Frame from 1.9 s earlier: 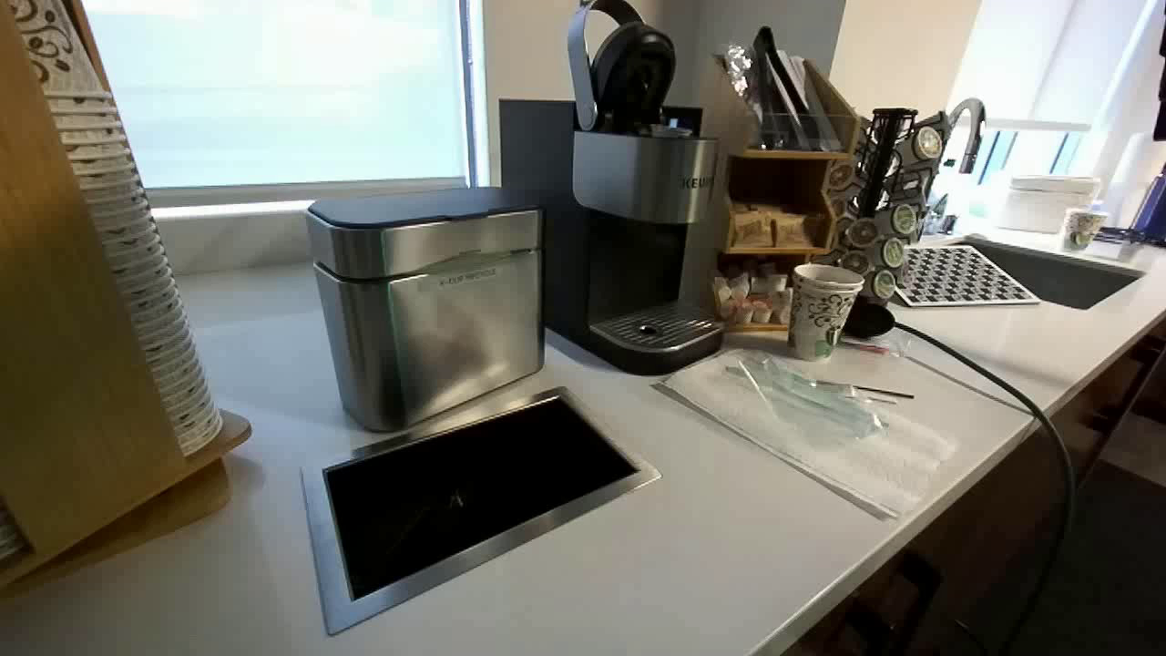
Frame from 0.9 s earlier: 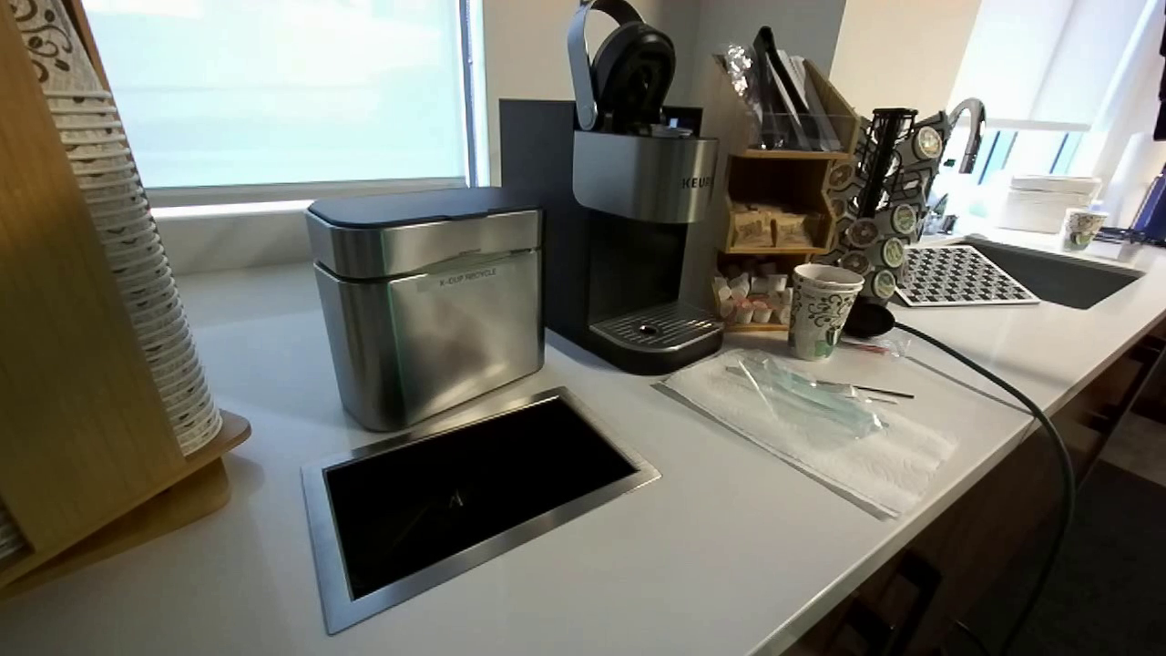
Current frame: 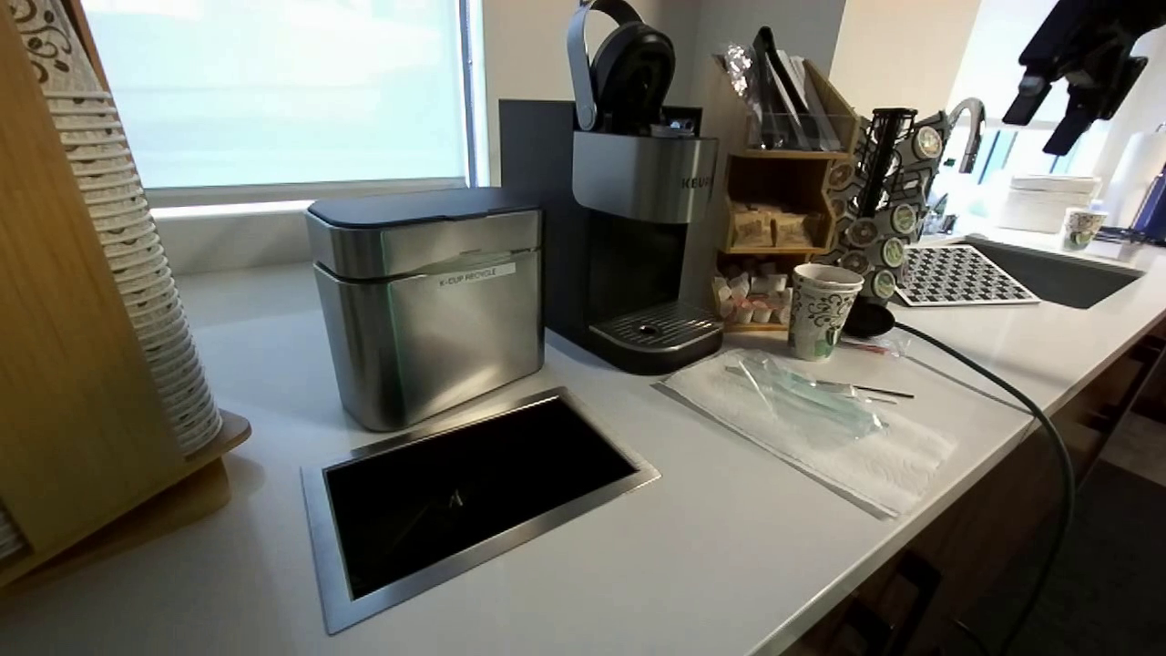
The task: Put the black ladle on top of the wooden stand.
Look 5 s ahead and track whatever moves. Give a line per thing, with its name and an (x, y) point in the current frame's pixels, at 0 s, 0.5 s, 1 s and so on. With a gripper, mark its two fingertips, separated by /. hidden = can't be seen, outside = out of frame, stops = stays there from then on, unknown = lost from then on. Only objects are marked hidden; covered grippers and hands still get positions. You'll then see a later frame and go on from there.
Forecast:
gripper: (1052, 154)/(1016, 128) (1025, 181)/(986, 156) (948, 189)/(900, 169) (986, 230)/(926, 225) (981, 236)/(921, 233) (927, 263)/(876, 255) (905, 293)/(855, 282) (901, 296)/(851, 285) (892, 313)/(855, 305) (881, 316)/(873, 314) (874, 313)/(872, 312)

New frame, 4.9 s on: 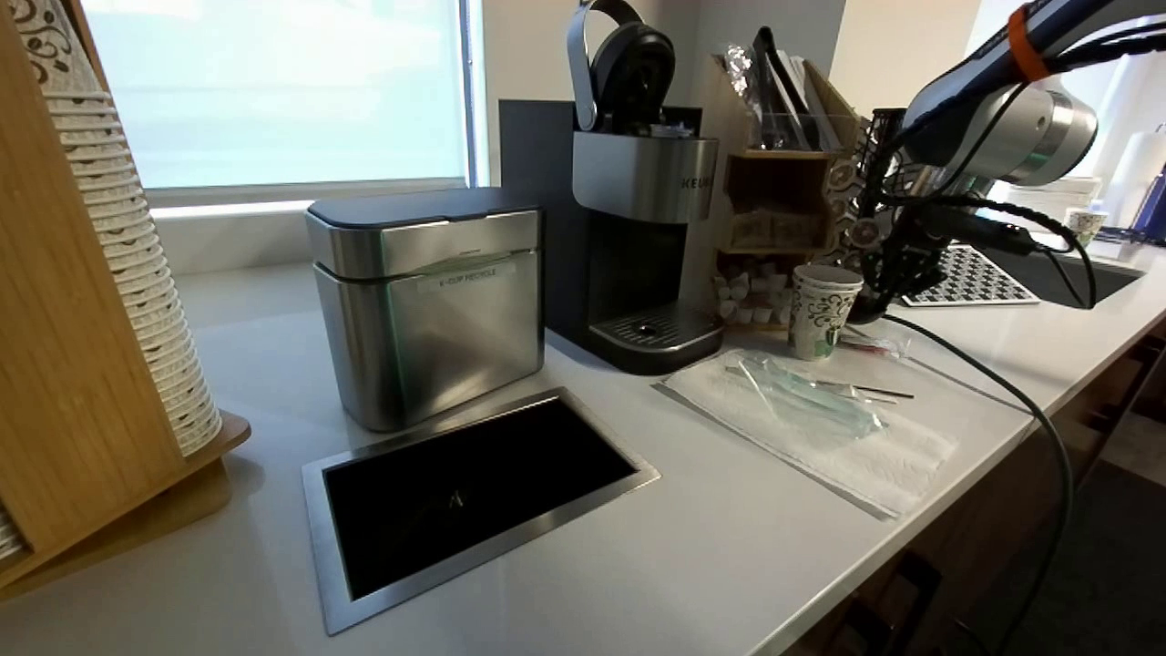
black ladle: (851, 286) (851, 270) (851, 254) (863, 248) (886, 244) (895, 236) (896, 221) (899, 196) (905, 155) (913, 122) (920, 44)
gripper: (874, 315)/(871, 314) (873, 305)/(870, 305) (865, 275)/(862, 274) (887, 267)/(884, 267) (922, 270)/(918, 270) (937, 261)/(933, 261) (929, 239)/(925, 239) (923, 230)/(919, 229) (931, 197)/(927, 196) (957, 141)/(953, 140) (957, 75)/(953, 74)

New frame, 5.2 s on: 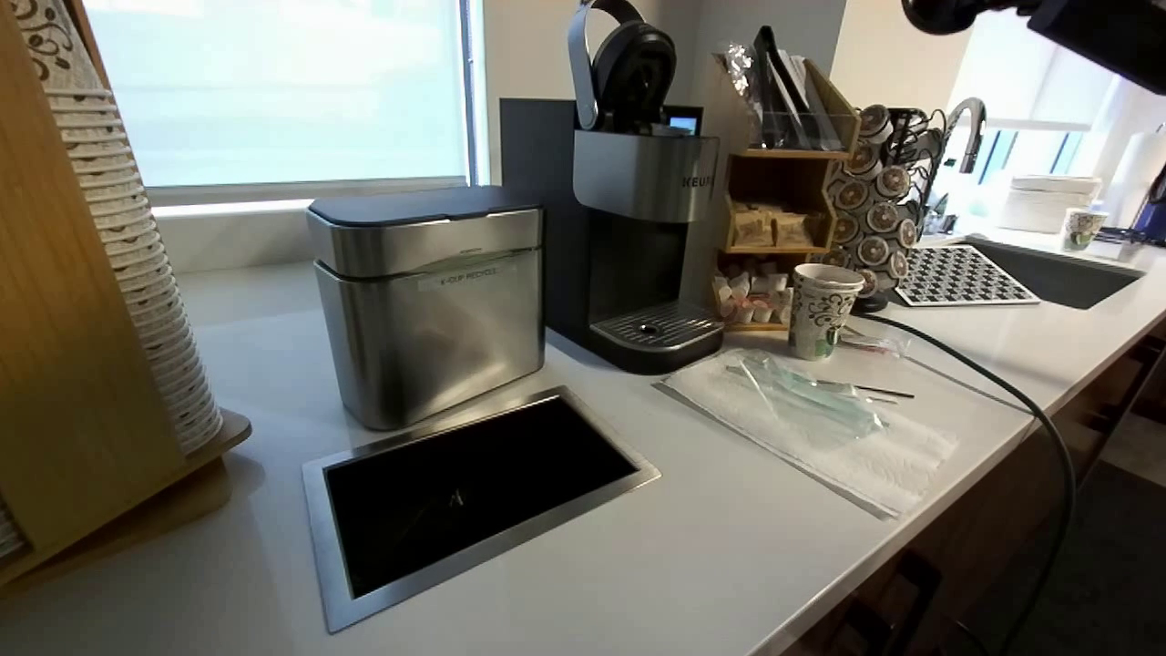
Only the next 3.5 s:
black ladle: (922, 2) (903, 2) (884, 2) (865, 7) (845, 33) (815, 43) (783, 44) (765, 71)
gripper: (958, 5)/(954, 3) outside outside (887, 29)/(884, 28) (872, 55)/(869, 54) (839, 67)/(836, 67) (812, 62)/(809, 62) (819, 77)/(797, 79)

